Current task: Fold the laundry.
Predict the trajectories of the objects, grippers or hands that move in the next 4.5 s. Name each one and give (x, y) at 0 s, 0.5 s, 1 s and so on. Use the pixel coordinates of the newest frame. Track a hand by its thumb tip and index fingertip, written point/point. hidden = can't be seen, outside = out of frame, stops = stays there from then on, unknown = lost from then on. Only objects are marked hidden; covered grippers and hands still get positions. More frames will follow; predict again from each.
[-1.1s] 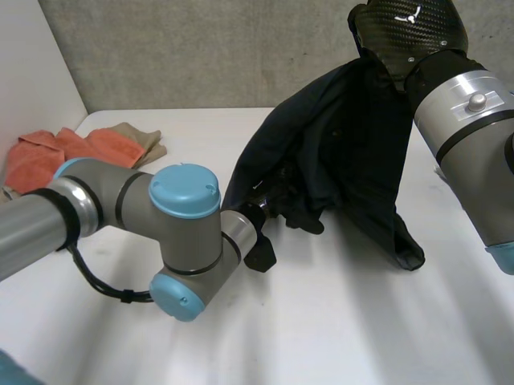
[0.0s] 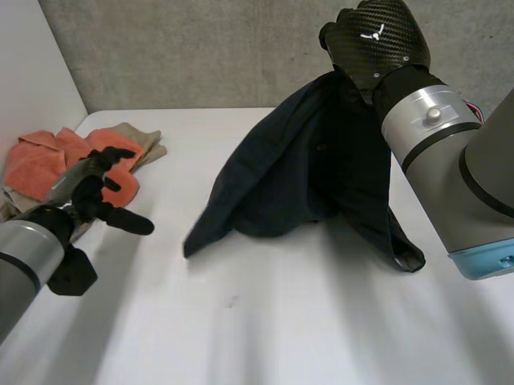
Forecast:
dark navy shorts: (317, 168) (322, 172) (326, 175) (332, 188) (336, 202) (338, 202) (333, 191) (293, 167) (271, 132) (258, 139)
left robot hand: (151, 228)/(133, 154) (160, 205)/(151, 159) (168, 182)/(169, 164) (227, 233)/(231, 172) (265, 300)/(267, 265) (264, 262)/(272, 247) (248, 225)/(254, 211) (151, 125)/(155, 113) outside (169, 201)/(173, 189)
right robot hand: (344, 82)/(336, 70) (356, 82)/(348, 70) (369, 83)/(360, 71) (363, 97)/(355, 85) (345, 122)/(338, 109) (352, 131)/(344, 118) (367, 121)/(358, 109) (408, 98)/(397, 86) outside (334, 192)/(325, 181)

